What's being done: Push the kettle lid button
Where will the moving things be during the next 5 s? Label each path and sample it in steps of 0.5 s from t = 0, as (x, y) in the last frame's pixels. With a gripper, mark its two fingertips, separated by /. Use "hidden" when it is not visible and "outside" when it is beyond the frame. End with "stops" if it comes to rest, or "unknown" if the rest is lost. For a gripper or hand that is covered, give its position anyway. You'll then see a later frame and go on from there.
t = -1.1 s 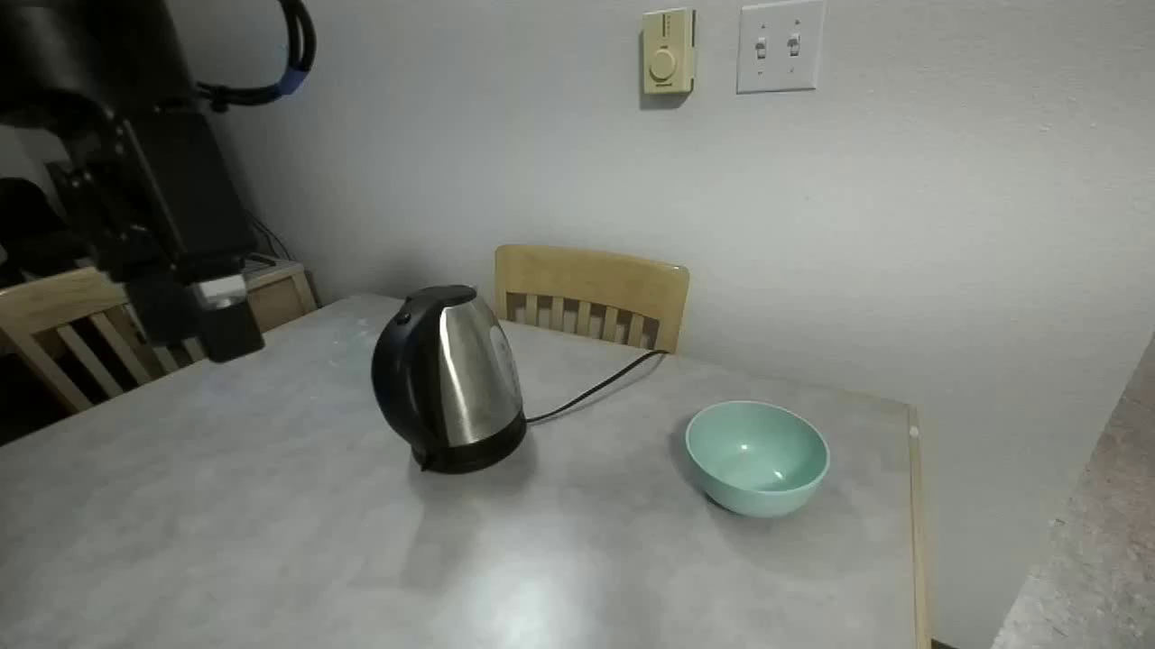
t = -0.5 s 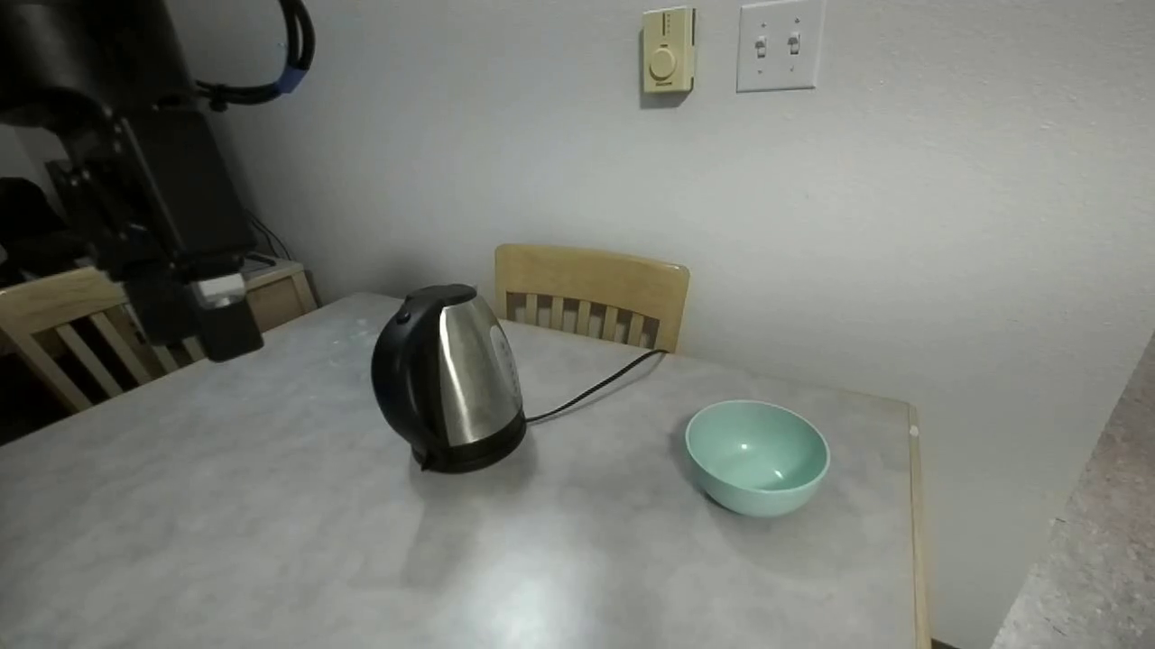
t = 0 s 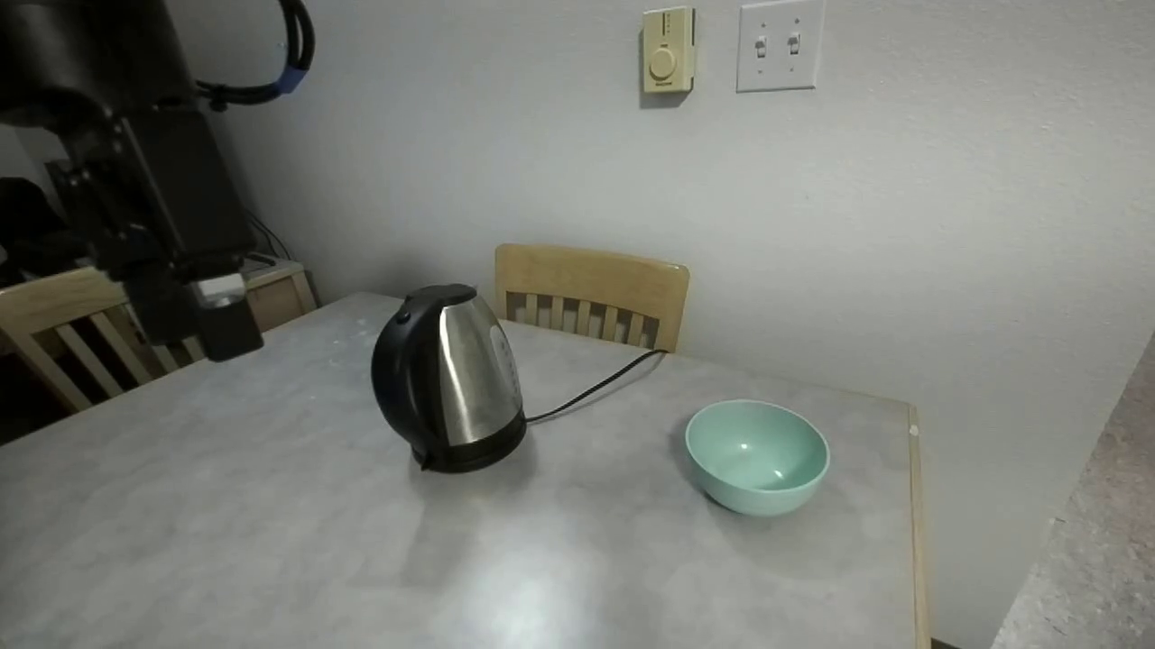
black kettle lid: (442, 294) (442, 294) (442, 294) (442, 294) (442, 294) (442, 294) (442, 294) (442, 294) (434, 278) (428, 269) (426, 269)
gripper: (243, 352)/(178, 342) (251, 342)/(167, 337) (320, 294)/(219, 316) (366, 254)/(316, 270) (367, 266)/(365, 267) (401, 268)/(400, 268) (404, 279)/(403, 279) (407, 279)/(407, 279) (413, 318)/(413, 317) (412, 316)/(412, 316) (398, 303)/(398, 303)

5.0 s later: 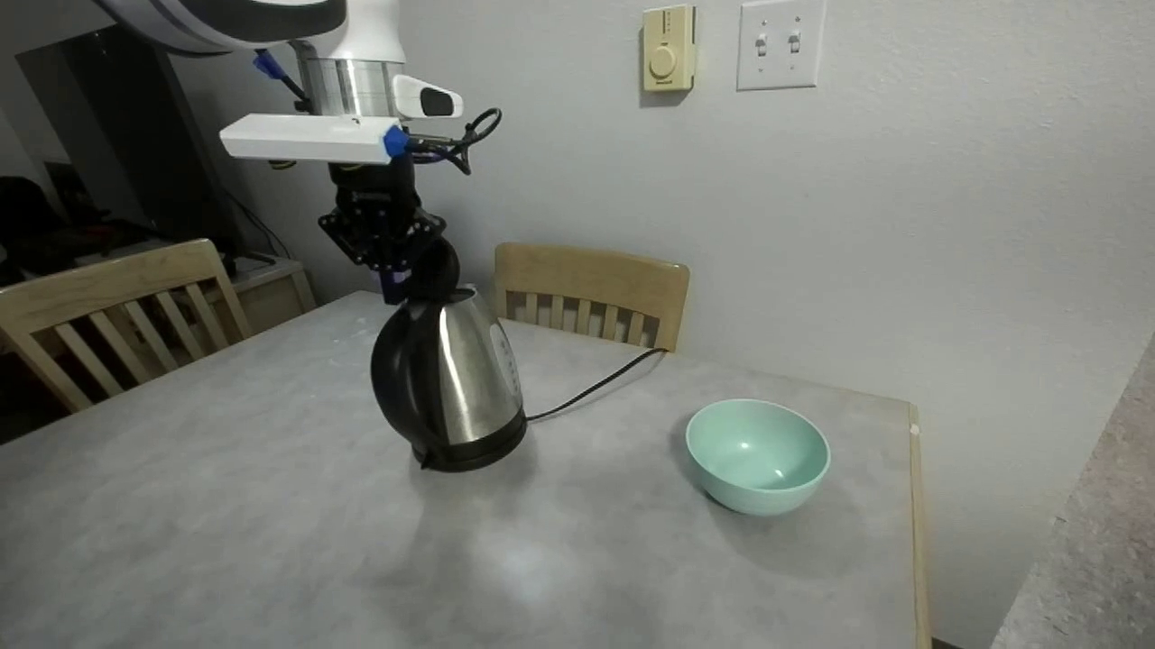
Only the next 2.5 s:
gripper: (398, 303)/(398, 303) (369, 265)/(368, 265) (346, 253)/(344, 253) (366, 252)/(318, 255) (373, 245)/(285, 248) (359, 243)/(269, 247)

